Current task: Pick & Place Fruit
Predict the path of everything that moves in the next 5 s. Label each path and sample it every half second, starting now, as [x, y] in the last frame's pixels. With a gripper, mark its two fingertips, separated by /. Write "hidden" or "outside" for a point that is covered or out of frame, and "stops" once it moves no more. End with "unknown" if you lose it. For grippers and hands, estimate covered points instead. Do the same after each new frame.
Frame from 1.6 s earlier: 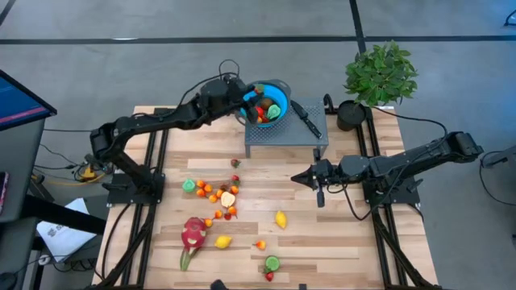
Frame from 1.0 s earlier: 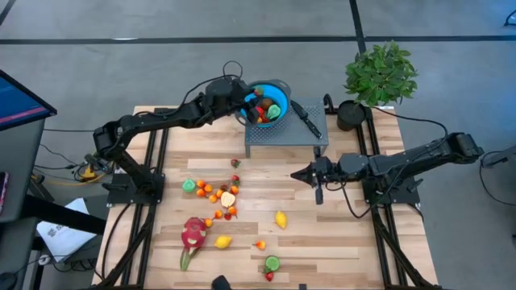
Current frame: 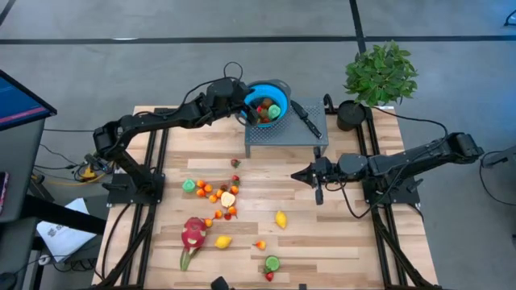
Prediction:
robot's left gripper: [256, 91]/[264, 100] [263, 101]/[266, 104] [264, 100]/[265, 102] [270, 111]/[270, 113] [248, 128]/[248, 131] [224, 150]/[224, 152] [223, 150]/[223, 152] [223, 150]/[223, 152] [225, 150]/[225, 153] [235, 169]/[235, 171] [236, 183]/[236, 185]

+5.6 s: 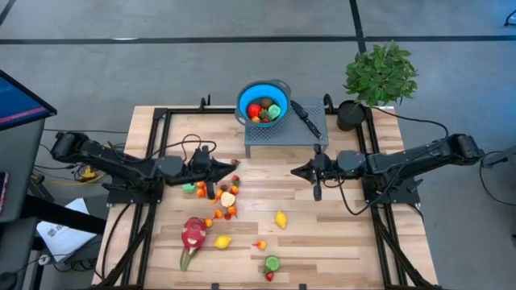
robot's left gripper: [236, 167]/[236, 168] [241, 176]/[241, 176] [240, 173]/[240, 173] [240, 169]/[240, 170] [237, 160]/[242, 172] [236, 158]/[243, 174] [228, 164]/[235, 177] [225, 159]/[232, 171] [226, 151]/[233, 163] [241, 152]/[246, 165] [238, 154]/[243, 167]

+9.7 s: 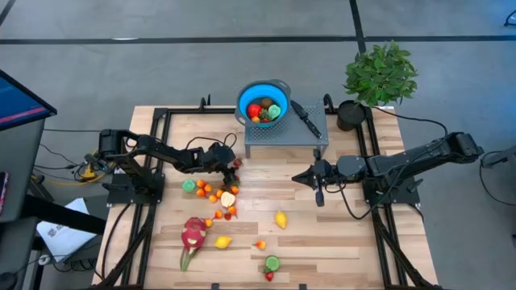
red strawberry with green leaves: [237, 163] [237, 163] [237, 163] [237, 163] [237, 162] [237, 162] [238, 162] [240, 162] [242, 162] [244, 155] [247, 139]
robot's left gripper: [234, 159]/[239, 168] [234, 157]/[240, 169] [234, 157]/[240, 168] [236, 153]/[241, 163] [236, 154]/[242, 165] [236, 155]/[241, 166] [236, 156]/[241, 166] [239, 160]/[241, 166] [242, 162]/[244, 168] [245, 159]/[245, 166] [237, 138]/[239, 145]

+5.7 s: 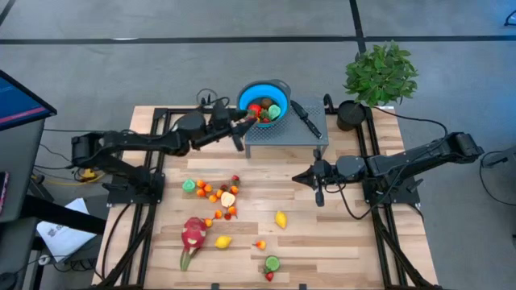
robot's left gripper: [254, 110]/[257, 117] [254, 101]/[260, 107] [256, 103]/[263, 113] [269, 128]/[269, 132] [269, 132]/[269, 133] [266, 156]/[266, 158] [231, 171]/[230, 173] [219, 175]/[218, 176] stops
robot's right gripper: [292, 179]/[292, 179] [292, 179]/[292, 179] [292, 179]/[292, 179] [292, 180]/[292, 180] [292, 180]/[292, 180] [292, 179]/[292, 179] [292, 178]/[292, 178] [293, 179]/[293, 179] [297, 198]/[297, 198] [294, 212]/[294, 212] [293, 212]/[293, 212]

